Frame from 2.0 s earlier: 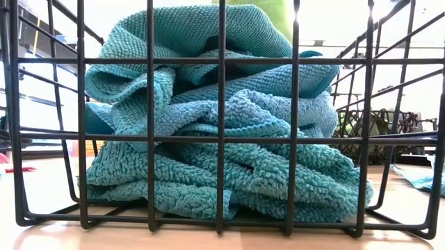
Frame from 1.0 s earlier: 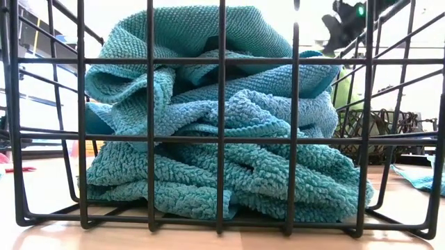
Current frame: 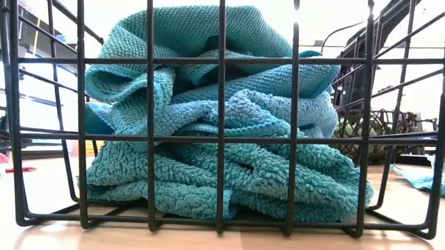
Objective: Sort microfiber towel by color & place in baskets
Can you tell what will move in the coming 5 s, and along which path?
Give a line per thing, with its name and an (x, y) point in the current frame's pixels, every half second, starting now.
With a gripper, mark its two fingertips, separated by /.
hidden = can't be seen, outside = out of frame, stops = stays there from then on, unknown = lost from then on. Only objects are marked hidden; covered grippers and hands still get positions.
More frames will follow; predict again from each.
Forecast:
pink towel: (6, 165) (6, 165) (6, 165) (6, 165) (6, 165) (6, 165) (6, 165) (6, 165) (17, 111) (68, 52) (132, 23)
robot's right gripper: (346, 152)/(346, 152) (340, 130)/(354, 134) (330, 97)/(347, 104) (301, 46)/(312, 60) (291, 23)/(301, 42) (292, 21)/(303, 39) (292, 21)/(303, 40) (295, 25)/(306, 43) (296, 26)/(307, 44) (297, 30)/(309, 46) outside/(284, 11)

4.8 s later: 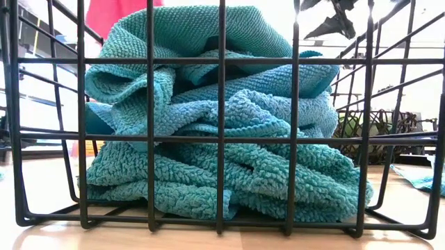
pink towel: (122, 22) (145, 23) (169, 24) (157, 21) (161, 24) (135, 37) hidden hidden hidden hidden hidden
robot's left gripper: outside outside outside outside outside outside (127, 59)/(127, 59) (128, 69)/(128, 69) (130, 95)/(130, 95) (120, 111)/(122, 111) (130, 95)/(142, 92)
robot's right gripper: (294, 24)/(305, 42) outside outside outside outside outside outside outside outside outside outside

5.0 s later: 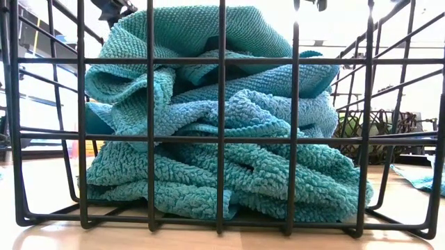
blue towel: (424, 178) (424, 178) (424, 178) (424, 178) (424, 178) (424, 178) (425, 176) (425, 171) (410, 136) (337, 22) (307, 16)
robot's left gripper: (130, 95)/(142, 92) (143, 63)/(154, 58) outside outside outside outside outside outside outside outside outside

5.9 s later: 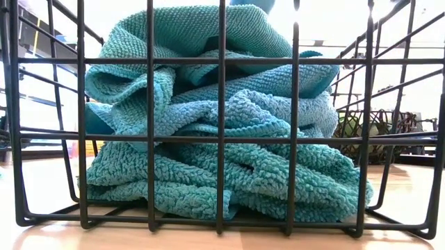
blue towel: (252, 4) (262, 18) (277, 61) (288, 79) (287, 56) (285, 51) stops
robot's right gripper: outside outside (269, 52)/(269, 52) (269, 137)/(269, 141) (304, 41)/(291, 81) outside/(284, 5) outside outside outside outside outside

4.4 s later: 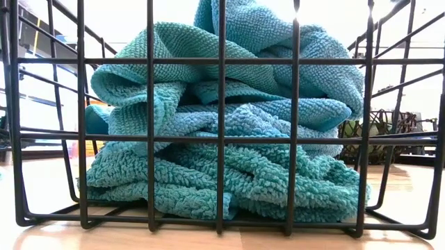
green towel: hidden hidden hidden hidden hidden (105, 8) (134, 12) (171, 17) (197, 18) (199, 18) (191, 21)

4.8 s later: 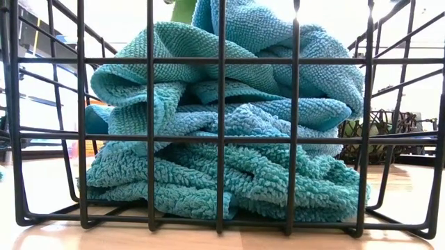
green towel: (193, 21) (189, 21) (214, 20) (288, 21) (337, 30) (331, 36) hidden hidden (362, 117) stops
robot's right gripper: outside outside outside outside outside outside (313, 32)/(313, 32) (336, 107)/(336, 107) (344, 132)/(347, 132) (325, 86)/(339, 88) (307, 44)/(319, 51)

